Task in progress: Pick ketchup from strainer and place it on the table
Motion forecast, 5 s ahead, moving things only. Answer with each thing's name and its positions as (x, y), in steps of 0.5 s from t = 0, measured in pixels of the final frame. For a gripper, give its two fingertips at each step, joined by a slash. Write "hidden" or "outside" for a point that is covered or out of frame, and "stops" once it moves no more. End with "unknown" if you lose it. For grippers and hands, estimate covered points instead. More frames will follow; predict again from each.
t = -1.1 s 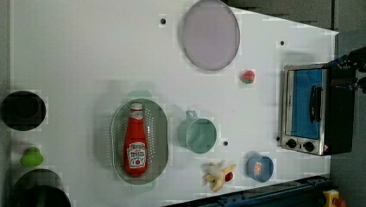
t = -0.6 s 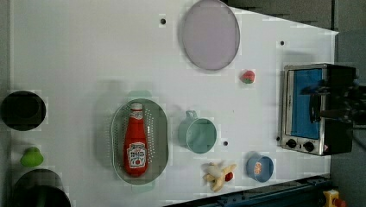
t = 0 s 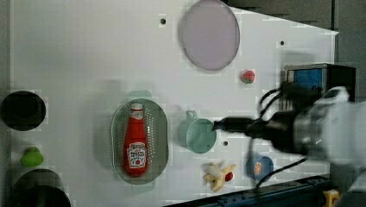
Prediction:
red ketchup bottle: (136, 142) (136, 142) (136, 142) (135, 142) (135, 138) (143, 138) (157, 138) (199, 108) (258, 87) (274, 94) (259, 102)
black robot gripper: (214, 125)/(248, 130) (150, 154)/(184, 160) (131, 149)/(160, 152) (122, 153)/(149, 153) (125, 144)/(144, 144) (134, 142)/(151, 143) (147, 143)/(164, 145) (191, 112)/(208, 116) (251, 88)/(265, 93) (268, 94)/(280, 99) (255, 100)/(267, 104)

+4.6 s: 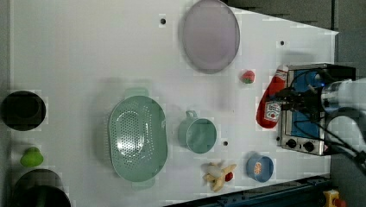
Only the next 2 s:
red ketchup bottle: (272, 99) (254, 103) (238, 107) stops
black robot gripper: (266, 98)/(279, 103) (250, 101)/(263, 105) (239, 102)/(252, 106) (294, 77)/(311, 95) (337, 71)/(353, 87)

